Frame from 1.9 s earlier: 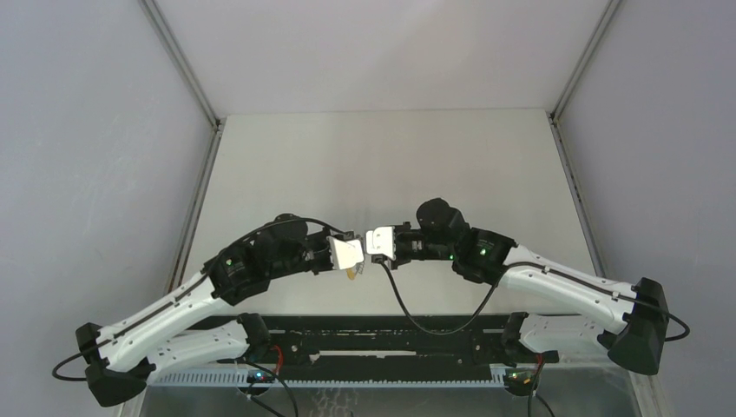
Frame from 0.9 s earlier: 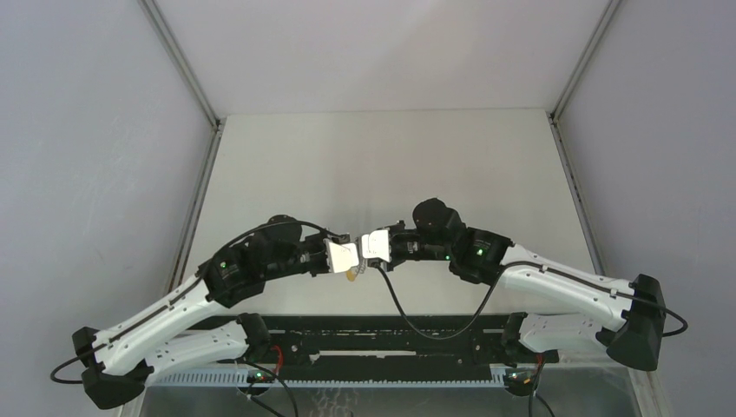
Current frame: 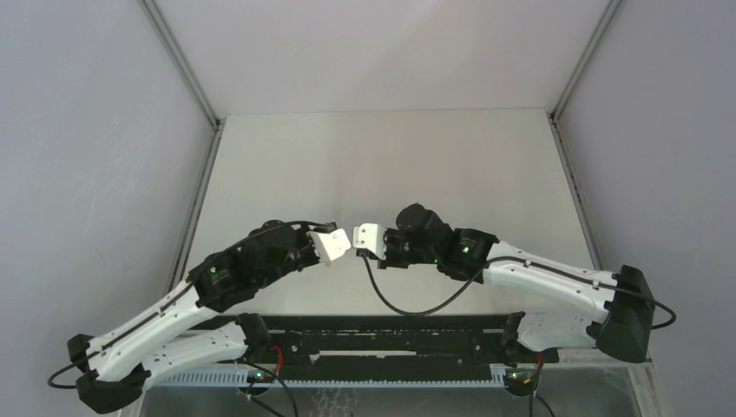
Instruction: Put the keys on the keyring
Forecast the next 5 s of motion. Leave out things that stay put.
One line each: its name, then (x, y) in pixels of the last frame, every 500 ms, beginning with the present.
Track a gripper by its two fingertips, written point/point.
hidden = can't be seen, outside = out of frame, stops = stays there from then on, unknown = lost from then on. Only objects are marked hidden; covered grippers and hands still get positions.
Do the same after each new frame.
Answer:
keyring with chain and yellow tag: (330, 257) (315, 252) (320, 252) (326, 258) (343, 269) (351, 271) (353, 273) (353, 273) (354, 271) (366, 260) (362, 263)
robot's left gripper: (322, 234)/(322, 234) (303, 231)/(303, 231) (305, 233)/(305, 233) (317, 241)/(317, 241) (337, 256)/(337, 256) (346, 259)/(346, 259) (349, 260)/(349, 260) (349, 260)/(349, 260) (346, 250)/(347, 256) (343, 239)/(348, 252) (353, 237)/(357, 247)
robot's right gripper: (372, 252)/(372, 252) (402, 272)/(403, 272) (400, 273)/(400, 272) (390, 262)/(392, 255) (378, 250)/(378, 241) (361, 262)/(359, 253) (354, 262)/(352, 254) (351, 262)/(350, 256) (351, 253)/(351, 253) (359, 244)/(359, 243) (357, 244)/(357, 244)

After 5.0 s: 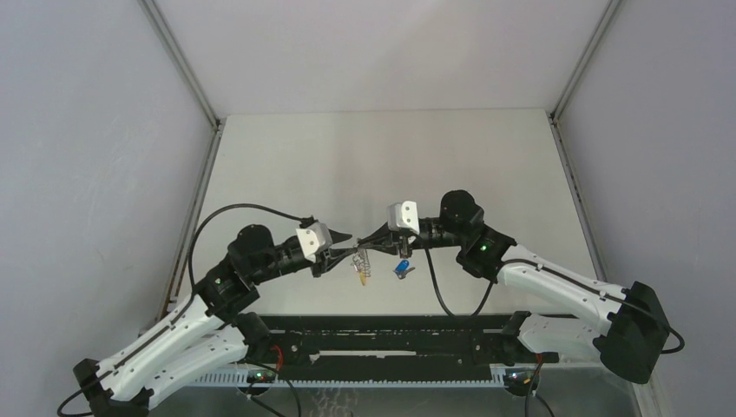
keyring with chain and yellow tag: (362, 263) (366, 264) (362, 266) (361, 268) (361, 269) (365, 269) (369, 264) (365, 270) (346, 265) (334, 259) (324, 253)
robot's left gripper: (353, 237)/(357, 247) (357, 243)/(359, 248) (358, 248)/(358, 249) (356, 252)/(356, 252) (355, 246)/(356, 251) (358, 247)/(360, 254) (362, 253)/(362, 255) (359, 254)/(359, 254) (342, 249)/(342, 249) (321, 243)/(321, 243) (314, 239)/(314, 239)
robot's right gripper: (357, 244)/(357, 244) (356, 246)/(356, 246) (355, 249)/(355, 249) (354, 250)/(354, 249) (356, 253)/(356, 253) (359, 252)/(359, 252) (360, 251)/(360, 251) (360, 253)/(360, 252) (374, 250)/(376, 240) (393, 266)/(398, 260) (399, 273)/(402, 270)

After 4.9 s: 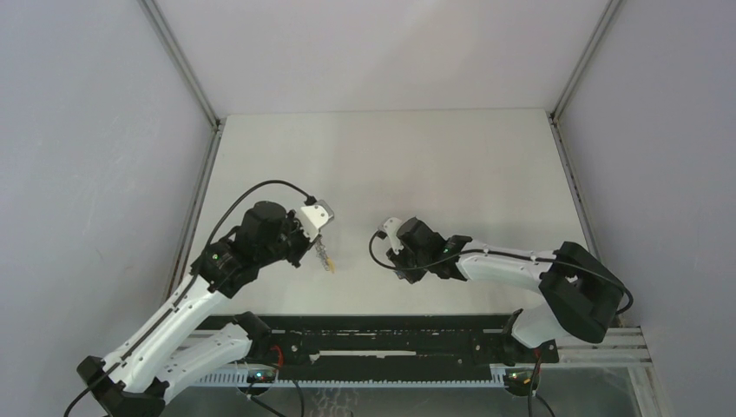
keyring with chain and yellow tag: (323, 253) (327, 253) (324, 251) (324, 251) (327, 252) (338, 262) (354, 272) (360, 275) stops
blue-headed key: (403, 270) hidden hidden hidden hidden hidden (379, 263) (370, 266) (371, 260) stops
robot's left gripper: (315, 240)/(315, 240) (314, 239)/(314, 239) (314, 239)/(314, 239) (315, 239)/(315, 239) (317, 240)/(317, 240) (333, 253)/(333, 253) (350, 258)/(350, 258) (354, 257)/(354, 257) stops
robot's right gripper: (400, 274)/(403, 270) (397, 272)/(398, 269) (395, 272)/(397, 270) (396, 272)/(396, 271) (395, 271)/(396, 270) (385, 266)/(385, 265) (378, 261)/(378, 261) (370, 263)/(370, 263) (369, 256)/(369, 255) stops

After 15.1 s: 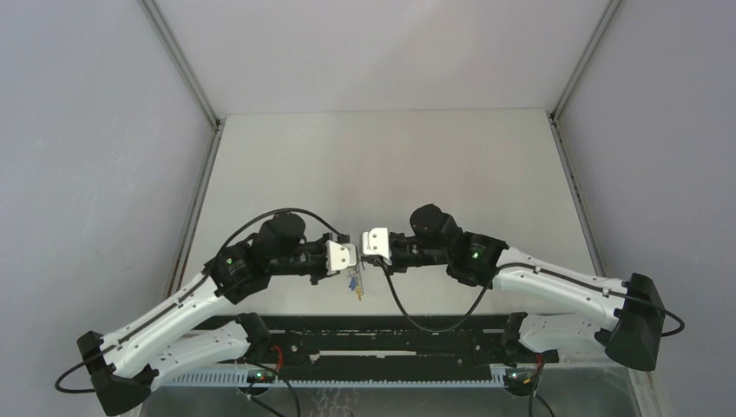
keyring with chain and yellow tag: (357, 276) (362, 271) (361, 272) (360, 271) (357, 266) (360, 272) (365, 282) stops
blue-headed key: hidden hidden (396, 262) hidden hidden hidden (411, 275) stops
robot's left gripper: (354, 263)/(354, 263) (359, 260)/(359, 260) (357, 254)/(357, 254) (352, 254)/(352, 254) (349, 252)/(349, 252) (358, 262)/(358, 262) (362, 271)/(362, 271) stops
robot's right gripper: (360, 260)/(360, 259) (359, 257)/(359, 257) (390, 255)/(390, 255) (408, 274)/(409, 274) (399, 269)/(399, 269) (381, 258)/(384, 249) (371, 274)/(371, 265) (366, 272)/(366, 271) stops

